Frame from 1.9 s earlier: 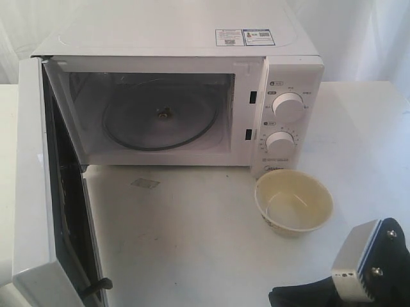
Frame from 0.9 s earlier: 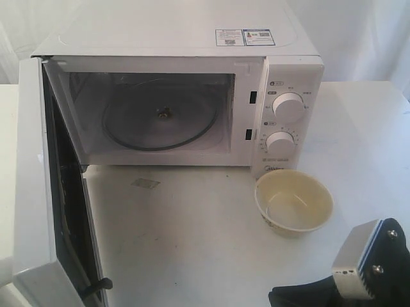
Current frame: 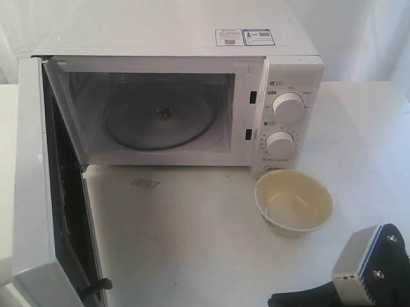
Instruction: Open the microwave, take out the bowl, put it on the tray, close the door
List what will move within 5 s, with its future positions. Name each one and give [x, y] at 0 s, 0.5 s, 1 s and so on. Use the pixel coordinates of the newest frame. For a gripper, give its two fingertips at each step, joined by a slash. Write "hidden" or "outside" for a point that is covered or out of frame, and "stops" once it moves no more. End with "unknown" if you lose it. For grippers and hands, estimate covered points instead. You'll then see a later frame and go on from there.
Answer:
white microwave door: [54, 192] [115, 187] [150, 149] [153, 126] [151, 123] stops
robot's left gripper: outside [5, 143]/[7, 144] [53, 103]/[56, 105] [65, 76]/[68, 78] [50, 49]/[53, 50] outside/[2, 85] outside outside stops
robot's right gripper: outside outside [274, 306]/[274, 306] [257, 258]/[257, 258] [247, 227]/[247, 227] [210, 139]/[210, 139] [200, 100]/[200, 100] [185, 125]/[185, 125] [194, 120]/[194, 120] [189, 100]/[189, 100] [202, 114]/[202, 114]

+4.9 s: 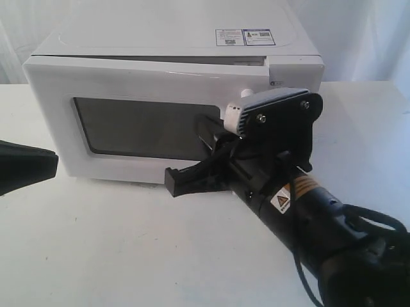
robot's right gripper: [198, 122]/[198, 122] [184, 105]/[184, 105] [187, 93]/[187, 93] [181, 90]/[181, 90] [183, 102]/[183, 102] [194, 149]/[194, 149] [202, 170]/[202, 170] stops

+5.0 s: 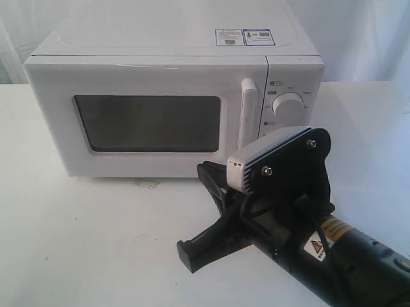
robot's right gripper: [203, 171]/[203, 171] [203, 171]/[203, 171] [211, 161]/[211, 161] [392, 145]/[392, 145] outside outside outside outside stops

